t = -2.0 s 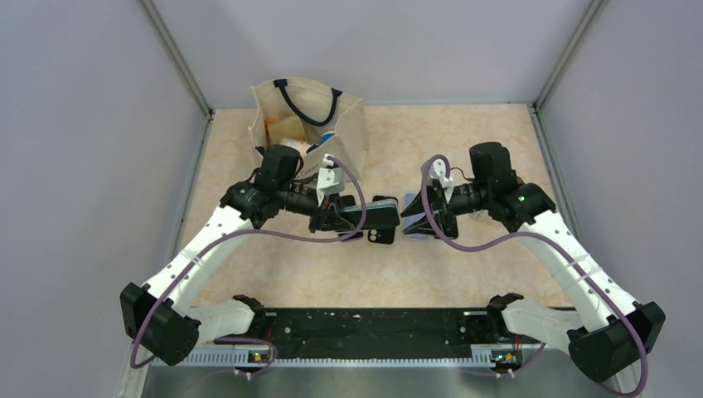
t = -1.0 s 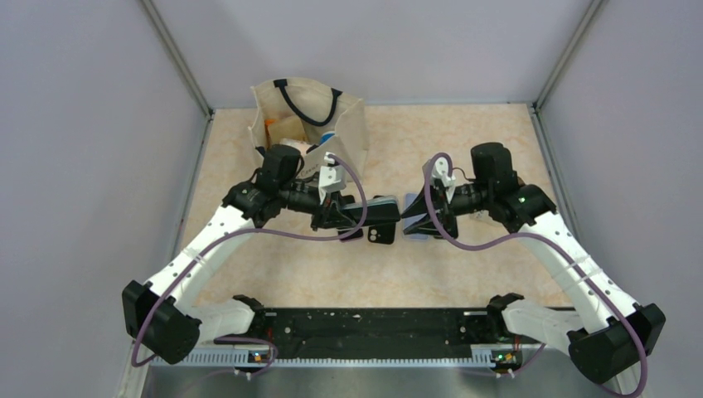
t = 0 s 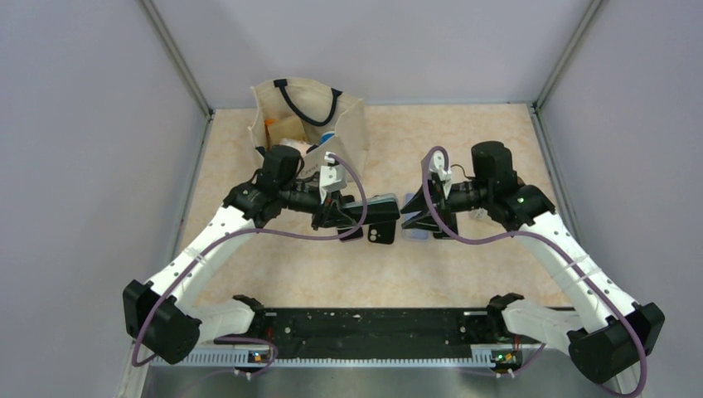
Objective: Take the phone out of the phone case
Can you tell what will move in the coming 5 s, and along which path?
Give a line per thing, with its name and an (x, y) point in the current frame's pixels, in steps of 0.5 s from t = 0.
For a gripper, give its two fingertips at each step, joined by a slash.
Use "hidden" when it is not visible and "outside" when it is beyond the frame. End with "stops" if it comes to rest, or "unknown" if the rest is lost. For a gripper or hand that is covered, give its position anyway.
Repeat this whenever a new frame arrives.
robot's left gripper: (357, 219)/(357, 222) (357, 219)/(357, 222) (356, 220)/(356, 223) (355, 220)/(355, 223) (357, 219)/(357, 222) (361, 217)/(361, 219) (364, 218)/(364, 221) (368, 198)/(371, 210) (376, 184)/(381, 194) (383, 187)/(388, 198) (385, 189)/(390, 199)
robot's right gripper: (401, 224)/(400, 212) (400, 224)/(399, 212) (397, 222)/(397, 211) (394, 218)/(393, 208) (391, 214)/(392, 206) (387, 213)/(386, 205) (384, 212)/(384, 210) stops

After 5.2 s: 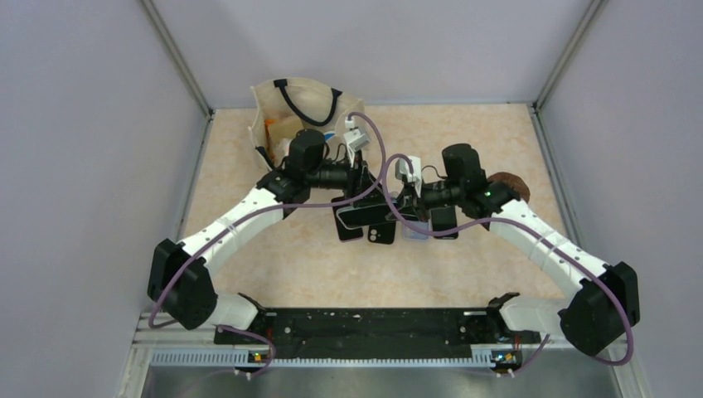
black smartphone: (368, 214) (368, 215) (368, 215) (368, 218) (368, 220) (368, 223) (377, 214) (387, 208) stops
clear phone case with white ring: (368, 213) (368, 214) (368, 214) (368, 217) (367, 219) (367, 222) (348, 221) (323, 221) (288, 226) (265, 228) (266, 229)
robot's left gripper: (386, 190)/(390, 199) (388, 192)/(393, 200) (388, 191)/(393, 199) (385, 187)/(391, 193) (384, 190)/(390, 198) (385, 198)/(389, 208) (382, 206)/(383, 206) (325, 200)/(326, 200) (268, 212)/(269, 211) (264, 213)/(265, 213) (258, 213)/(269, 209)
robot's right gripper: (385, 214)/(385, 213) (386, 216)/(386, 214) (386, 216)/(386, 214) (386, 218)/(386, 216) (386, 218)/(386, 216) (387, 223)/(387, 221) (388, 218)/(388, 217) (403, 210)/(403, 209) stops

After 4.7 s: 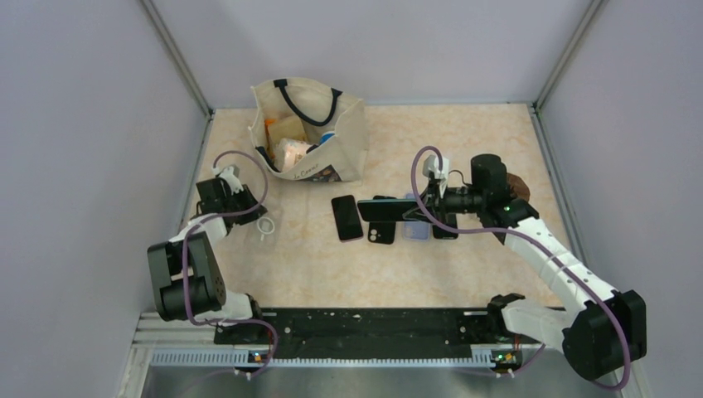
black smartphone: (389, 210) (389, 210) (385, 213) (367, 223) (362, 222) (360, 221) (347, 219) (326, 221) (304, 223) stops
beige tote bag with black handles: (309, 131) (309, 131) (309, 131) (309, 131) (309, 131) (309, 131) (309, 131) (306, 135) (302, 140) stops
robot's left gripper: (263, 211)/(266, 210) (256, 213)/(270, 207) (252, 190)/(272, 190) (307, 190)/(318, 212) (355, 209)/(360, 231) (369, 219)/(369, 221) (359, 222)/(359, 223) (316, 228)/(317, 228) (300, 220)/(301, 220) (296, 224)/(303, 221) (291, 227)/(303, 222)
robot's right gripper: (404, 212)/(404, 210) (404, 212)/(404, 210) (402, 214)/(402, 212) (382, 222)/(382, 220) (378, 221)/(378, 219) (379, 220)/(379, 218) (387, 226)/(388, 203) (404, 208)/(415, 183) (409, 203)/(422, 179) stops

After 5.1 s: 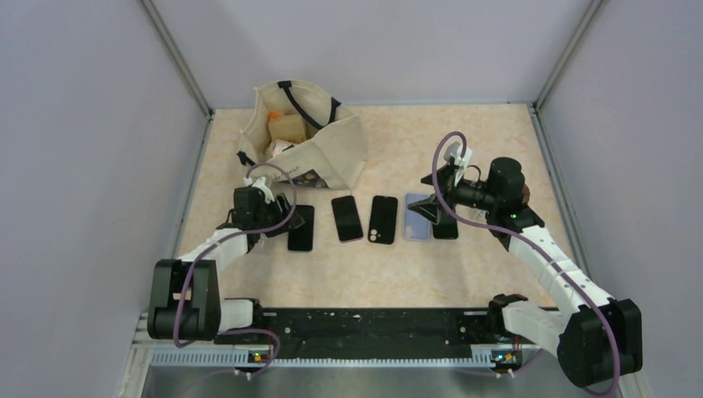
robot's left gripper: (289, 226)/(302, 220) (281, 219)/(301, 212) (251, 203)/(278, 195) (237, 193)/(267, 188) (233, 183)/(263, 178) (237, 177)/(267, 171) (241, 181)/(270, 179) (246, 182)/(275, 183) stops
robot's right gripper: (409, 204)/(421, 180) (411, 201)/(426, 175) (424, 191)/(450, 172) (431, 190)/(459, 174) (442, 190)/(473, 175) (444, 197)/(475, 183) (448, 192)/(480, 179) (453, 189)/(487, 175) (457, 187)/(492, 174) stops

